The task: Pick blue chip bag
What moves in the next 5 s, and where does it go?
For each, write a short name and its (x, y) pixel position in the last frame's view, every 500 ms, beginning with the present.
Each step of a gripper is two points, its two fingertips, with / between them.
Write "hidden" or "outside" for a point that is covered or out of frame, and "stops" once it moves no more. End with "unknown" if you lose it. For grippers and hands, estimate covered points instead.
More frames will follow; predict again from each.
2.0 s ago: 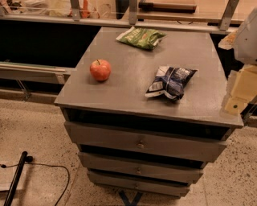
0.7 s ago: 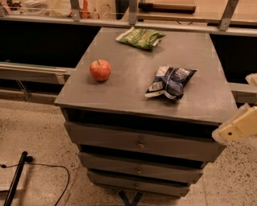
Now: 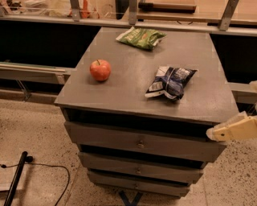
blue chip bag: (170, 82) (170, 82) (170, 82) (170, 82) (170, 82) (170, 82) (170, 82) (170, 82) (170, 82) (167, 82) (163, 82)
robot gripper: (208, 134)/(251, 84) (203, 132)/(244, 82) (194, 127)/(233, 81) (182, 121)/(222, 81) (170, 115)/(210, 80) (168, 110)/(210, 78) (165, 104)/(210, 75) (164, 105)/(208, 75) (159, 107)/(202, 76) (159, 105)/(191, 81) (159, 102)/(180, 86)

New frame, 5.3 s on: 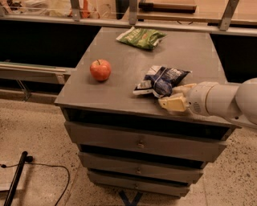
blue chip bag: (161, 81) (160, 79) (159, 78) (167, 83) (170, 85) stops
robot gripper: (159, 101)/(173, 89) (162, 98)/(171, 91) (169, 94)/(174, 90) (184, 74)/(187, 71) (194, 61)/(197, 58) (193, 62)/(196, 59) (185, 73)/(196, 64) (173, 91)/(202, 69) (165, 104)/(205, 70) (164, 109)/(199, 72) (165, 110)/(198, 74)

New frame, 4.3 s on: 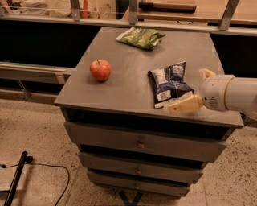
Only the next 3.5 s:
blue chip bag: (170, 85) (170, 85) (170, 84) (170, 84) (173, 83) (174, 82) (167, 79) (166, 75)
robot gripper: (164, 108)/(200, 72) (164, 110)/(198, 73) (168, 105)/(193, 77) (173, 96)/(187, 82) (178, 93)/(186, 84) (179, 91)/(186, 84) (174, 86)/(181, 79) (173, 81)/(180, 74)

